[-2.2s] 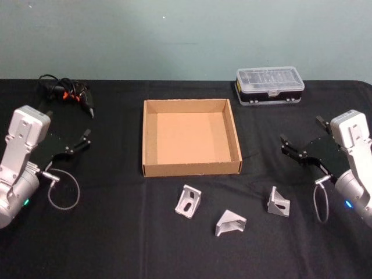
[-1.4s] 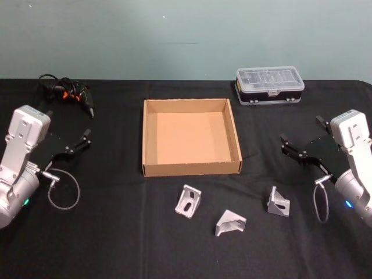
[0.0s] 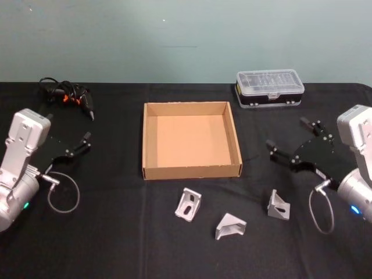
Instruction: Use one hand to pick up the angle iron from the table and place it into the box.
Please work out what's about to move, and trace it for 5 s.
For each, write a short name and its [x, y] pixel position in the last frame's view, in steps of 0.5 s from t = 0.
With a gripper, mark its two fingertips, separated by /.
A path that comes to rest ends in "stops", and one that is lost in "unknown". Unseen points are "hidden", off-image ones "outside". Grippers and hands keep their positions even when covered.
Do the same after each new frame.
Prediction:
silver angle bracket: [278, 204] [278, 204] [278, 204] [278, 204] [278, 204] [278, 204] [278, 204] [264, 180] [237, 134] [217, 118] [212, 123]
robot's right gripper: [270, 142]/[302, 120] [271, 198]/[290, 166] [274, 220]/[288, 188] [268, 217]/[281, 186] [264, 216]/[277, 186] [266, 209]/[274, 191] [267, 207]/[274, 193] [256, 188]/[262, 173] [225, 129]/[234, 117] [204, 114]/[214, 104] [200, 126]/[209, 116]

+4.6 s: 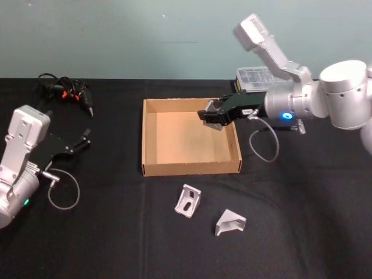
silver angle bracket: [213, 117] [212, 124] [209, 133] [208, 140] stops
robot's right gripper: [202, 116]/[212, 106] [200, 127]/[210, 117] [199, 129]/[209, 121] [196, 132]/[211, 118] [194, 134]/[214, 115] [194, 135]/[213, 115] [200, 152]/[220, 126] [212, 193]/[234, 165] [221, 228]/[243, 199] [216, 236]/[239, 208] [217, 236]/[240, 209]

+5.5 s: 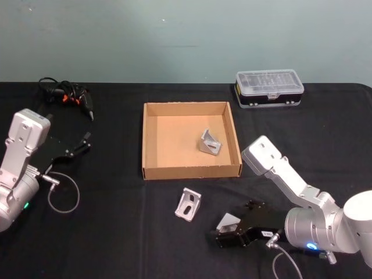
silver angle bracket: [231, 223] [231, 221] [230, 219] [230, 217] [216, 176] [212, 143] [214, 122] [215, 116] [214, 115] [211, 117] [207, 119]
robot's right gripper: [215, 233]/[238, 207] [218, 229]/[234, 210] [220, 227]/[232, 212] [218, 225]/[230, 210] [205, 186]/[217, 170] [197, 145]/[208, 132] [202, 124]/[215, 114] [202, 116]/[215, 107] [203, 119]/[217, 111] [201, 120]/[219, 110] [198, 122]/[223, 108]

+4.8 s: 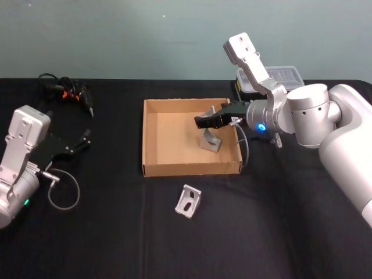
robot's right gripper: [198, 122]/[223, 108] [198, 122]/[223, 108] [197, 119]/[223, 103] [192, 132]/[219, 111] [194, 179]/[220, 153] [187, 205]/[207, 176] [183, 209]/[204, 182] [182, 209]/[203, 184] [181, 207]/[202, 182] [184, 203]/[199, 186] [190, 197]/[195, 192]

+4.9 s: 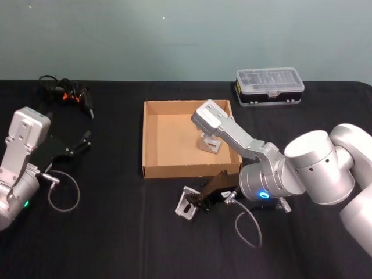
silver angle bracket: [188, 203] [184, 181] [181, 159] [177, 137] [177, 132] [178, 127] [178, 128] [178, 132] [179, 136] stops
robot's right gripper: [189, 198]/[195, 191] [192, 196]/[194, 193] [177, 171]/[180, 168] [181, 131]/[184, 129] [182, 118]/[185, 116] [182, 120]/[185, 119] [182, 123]/[185, 122] [182, 124]/[185, 122] [178, 126]/[188, 120] [173, 129]/[195, 114] [183, 122]/[212, 102]

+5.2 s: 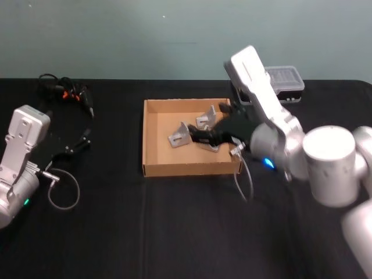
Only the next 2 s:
robot's right gripper: [192, 130]/[221, 109] [204, 147]/[235, 127] [207, 144]/[240, 125] stops

